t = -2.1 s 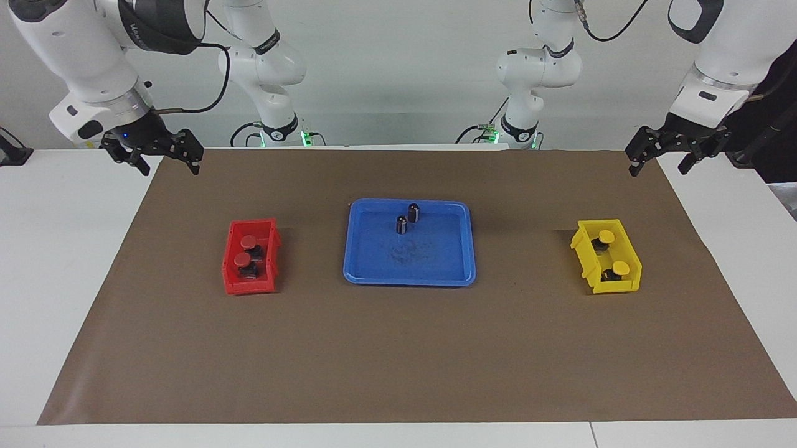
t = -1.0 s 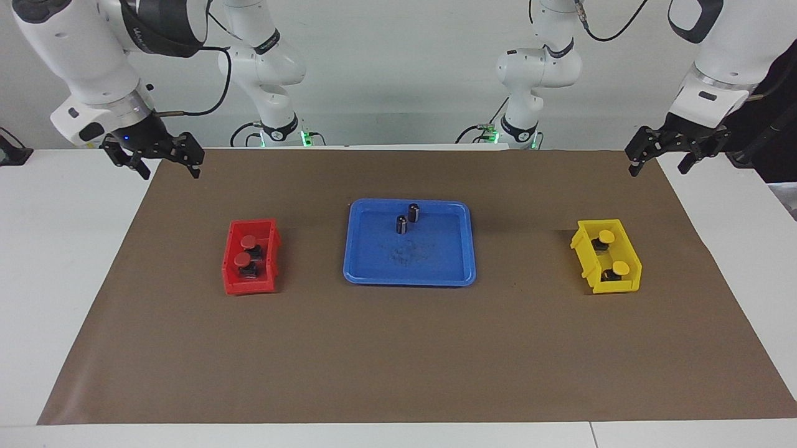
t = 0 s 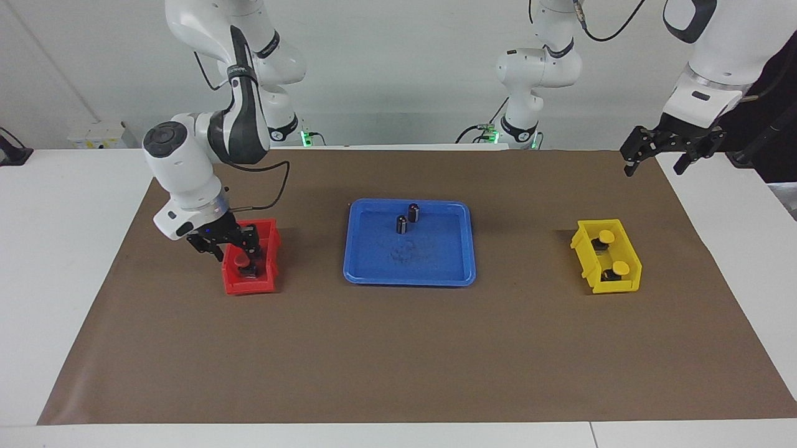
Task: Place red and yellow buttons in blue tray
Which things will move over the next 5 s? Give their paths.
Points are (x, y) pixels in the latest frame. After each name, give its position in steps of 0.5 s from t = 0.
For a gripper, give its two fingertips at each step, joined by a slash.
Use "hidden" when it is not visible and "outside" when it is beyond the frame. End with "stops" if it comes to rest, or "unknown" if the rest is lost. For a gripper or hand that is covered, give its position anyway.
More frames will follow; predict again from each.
red push button: (245, 265) (245, 265) (246, 265) (248, 265) (245, 262) (260, 252) (337, 242) (363, 245) (388, 248) (401, 249) (401, 249)
yellow push button: (615, 271) (615, 271) (615, 271) (615, 271) (615, 271) (615, 271) (615, 271) (615, 271) (615, 271) (624, 268) (589, 253)
robot's left gripper: (632, 173)/(678, 171) (633, 172)/(679, 170) (628, 171)/(673, 169) (628, 170)/(673, 168) (628, 170)/(672, 168) (632, 175)/(675, 173) (638, 223)/(670, 219) (620, 266)/(646, 263) (613, 271)/(638, 268) (614, 274)/(629, 272) (626, 240)/(645, 238)
robot's right gripper: (222, 259)/(250, 257) (226, 259)/(252, 257) (234, 260)/(258, 258) (238, 260)/(260, 258) (241, 259)/(256, 258) (238, 243)/(256, 242) (363, 232)/(379, 233) (396, 239)/(411, 240) (398, 242)/(413, 243) (372, 240)/(399, 243) (255, 212)/(286, 211)

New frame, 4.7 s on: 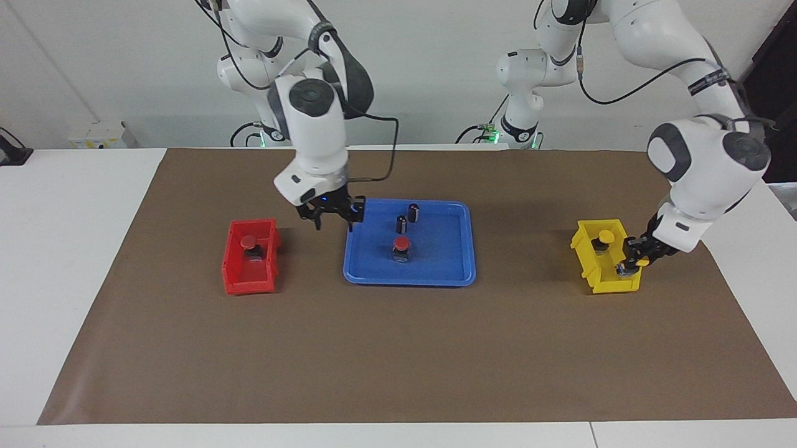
red push button: (252, 248) (252, 248) (252, 248) (252, 248) (252, 248) (250, 245) (274, 243) (325, 246) (360, 251) (364, 249) (366, 248)
yellow push button: (631, 265) (554, 243) (489, 242) (445, 254) (432, 255) stops
robot's left gripper: (631, 264)/(647, 262) (555, 240)/(572, 238) (481, 237)/(498, 237) (437, 256)/(452, 256) (423, 257)/(438, 257) (421, 250)/(452, 249) (492, 232)/(529, 228) (592, 222)/(631, 222) (634, 231)/(662, 231) (612, 240)/(638, 240) (597, 241)/(623, 241)
robot's right gripper: (320, 228)/(349, 229) (226, 223)/(255, 220) (232, 234)/(256, 232) (235, 243)/(257, 241) (239, 245)/(260, 243) (242, 245)/(258, 244) (244, 236)/(261, 234) (330, 242)/(347, 242) (352, 249)/(367, 249) (361, 245)/(376, 245) (315, 235)/(351, 240)

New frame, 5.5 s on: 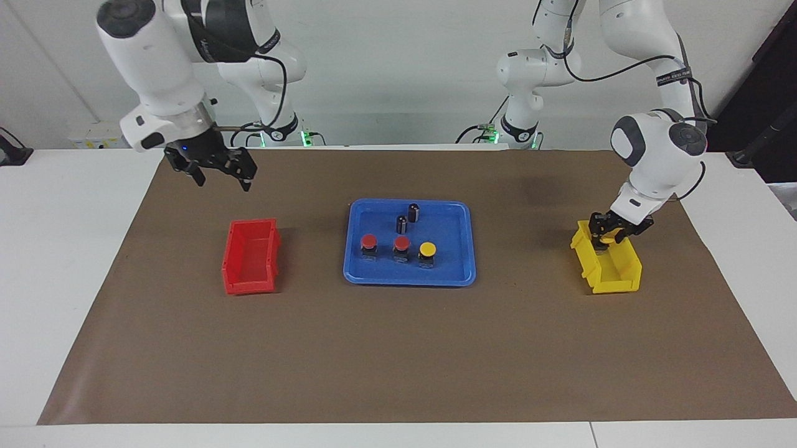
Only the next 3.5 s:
yellow push button: (603, 240) (628, 240) (569, 224) (490, 241) (457, 250) (450, 253) stops
robot's left gripper: (596, 241)/(616, 241) (622, 239)/(639, 239) (569, 220)/(587, 218) (468, 242)/(484, 241) (446, 252)/(460, 252) (437, 253)/(468, 252) (502, 250)/(538, 244) (587, 201)/(629, 201)
robot's right gripper: (196, 179)/(239, 184) (157, 173)/(201, 175) stops

